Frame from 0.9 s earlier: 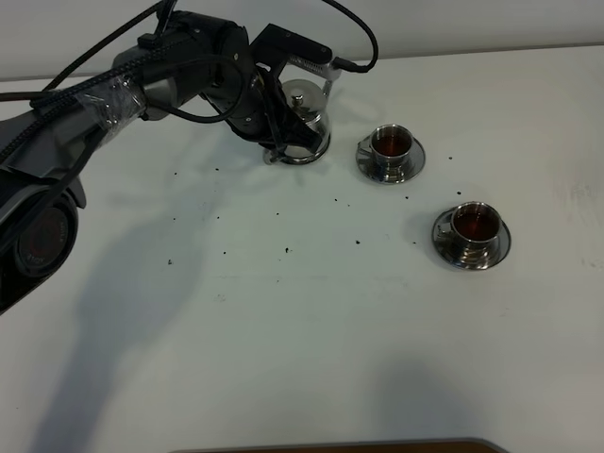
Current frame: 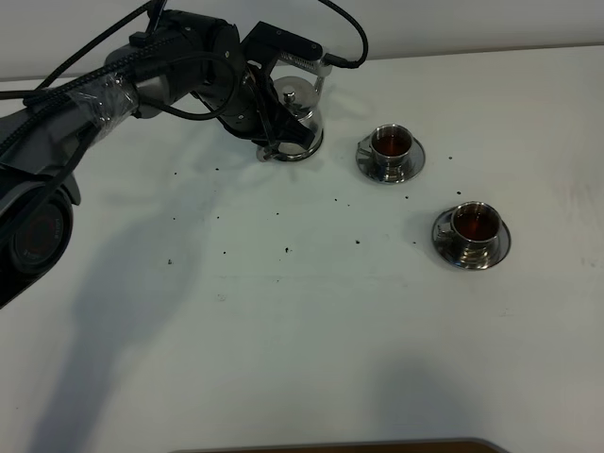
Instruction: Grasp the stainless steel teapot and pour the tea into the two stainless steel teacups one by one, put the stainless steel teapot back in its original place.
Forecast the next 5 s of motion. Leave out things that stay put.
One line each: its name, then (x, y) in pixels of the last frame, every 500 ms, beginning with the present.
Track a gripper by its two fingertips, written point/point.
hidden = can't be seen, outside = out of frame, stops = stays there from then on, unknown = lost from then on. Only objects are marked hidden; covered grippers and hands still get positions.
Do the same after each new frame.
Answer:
black robot gripper: (263, 147)/(273, 152) (261, 147)/(274, 154) (246, 149)/(266, 157) (208, 168)/(230, 177) outside outside outside outside outside outside outside

